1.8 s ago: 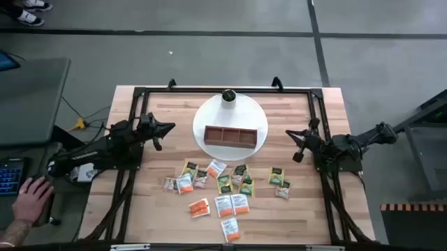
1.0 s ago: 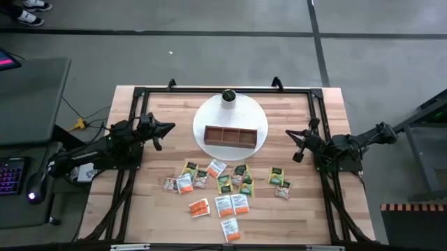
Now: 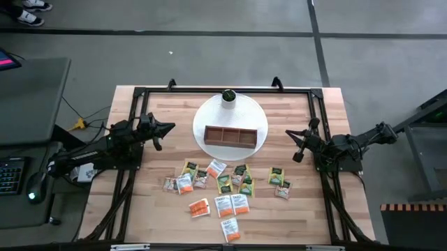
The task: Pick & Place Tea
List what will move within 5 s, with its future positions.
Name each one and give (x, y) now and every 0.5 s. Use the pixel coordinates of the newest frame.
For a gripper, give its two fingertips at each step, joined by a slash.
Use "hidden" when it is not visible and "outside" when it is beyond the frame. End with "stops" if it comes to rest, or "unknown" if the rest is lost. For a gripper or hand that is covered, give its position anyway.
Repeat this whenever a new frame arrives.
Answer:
robot's left gripper: (176, 125)/(176, 125) (175, 124)/(175, 124) (176, 129)/(176, 129) (172, 124)/(172, 124) (173, 138)/(174, 141) (170, 159)/(174, 164) (174, 169)/(179, 175) (178, 174)/(183, 180) (180, 178)/(184, 184) (180, 179)/(182, 182) (180, 181)/(180, 181)

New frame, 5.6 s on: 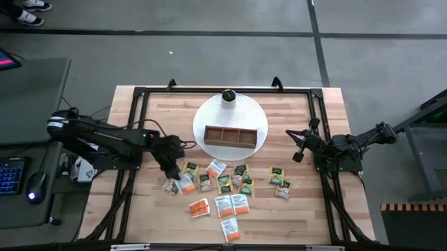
orange and white tea packet: (185, 183) (188, 172) (197, 149) (207, 126) (213, 128) (215, 130) stops
robot's left gripper: (179, 180)/(179, 180) (183, 166)/(183, 166) (195, 135)/(195, 135) (205, 119)/(205, 119) (211, 120)/(211, 120) (212, 124)/(212, 124) (212, 129)/(212, 129) (211, 127)/(211, 134) (204, 125)/(207, 134) (203, 150)/(206, 155) (205, 157)/(209, 160)

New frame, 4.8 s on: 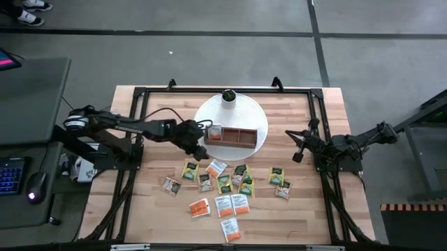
orange and white tea packet: (216, 168) (216, 168) (216, 168) (216, 168) (216, 169) (217, 170) (218, 171) (218, 158) (217, 140) (215, 131) (214, 129)
robot's left gripper: (204, 155)/(209, 158) (209, 160)/(213, 163) (209, 158)/(214, 161) (209, 158)/(214, 162) (213, 160)/(218, 164) (215, 164)/(220, 168) (216, 167)/(216, 167) (217, 156)/(217, 156) (213, 131)/(213, 131) (210, 127)/(210, 127) (211, 126)/(211, 126)

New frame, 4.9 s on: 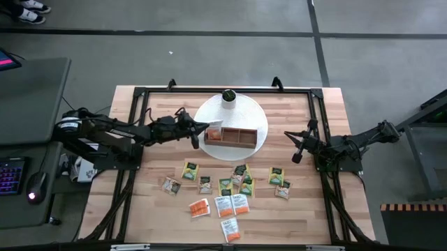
robot's left gripper: (210, 125)/(210, 125) (213, 127)/(213, 127) (210, 126)/(210, 126) (210, 126)/(210, 126) (210, 122)/(213, 127) (201, 140)/(203, 147) (191, 175)/(193, 181) (196, 193)/(198, 199) (191, 198)/(193, 206) (190, 200)/(192, 207) (191, 202)/(193, 210)

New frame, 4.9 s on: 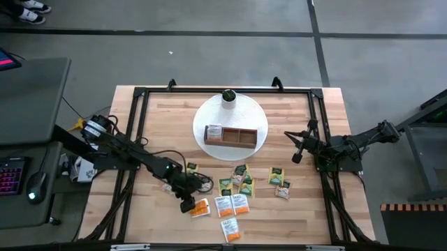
orange and white tea packet: (199, 208) (199, 208) (201, 207) (204, 198) (208, 167) (209, 137) (218, 135) (222, 136) (224, 140) (222, 145) (223, 147)
robot's left gripper: (191, 202)/(193, 209) (192, 204)/(194, 210) (193, 206)/(193, 206) (196, 203)/(196, 203) (202, 170)/(202, 170) (203, 139)/(203, 139) (214, 139)/(214, 139) (215, 137)/(215, 137) (220, 141)/(220, 141) (217, 150)/(217, 150) (219, 150)/(219, 150)

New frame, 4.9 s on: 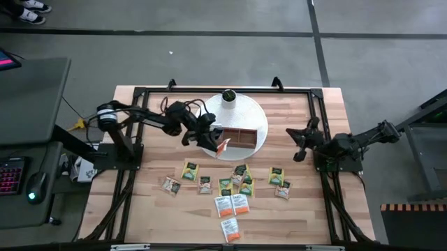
orange and white tea packet: (223, 147) (223, 147) (222, 152) (221, 154) (221, 155) (220, 155) (220, 155) (221, 155) (225, 138) (230, 126) (222, 120)
robot's left gripper: (218, 151)/(218, 151) (219, 151)/(219, 151) (218, 154)/(218, 154) (217, 158)/(217, 158) (217, 158)/(217, 158) (216, 158)/(216, 158) (218, 157)/(218, 157) (226, 153)/(221, 154) (230, 141)/(226, 141) (215, 107)/(208, 111) (184, 88)/(175, 97)
robot's right gripper: (286, 130)/(286, 129) (287, 124)/(287, 124) (244, 144)/(244, 140) (232, 153)/(230, 141) (226, 156)/(223, 144) (223, 156)/(221, 148) (223, 152)/(223, 151) (223, 151)/(223, 151) (231, 131)/(231, 131) (237, 123)/(237, 123) (227, 114)/(227, 114)

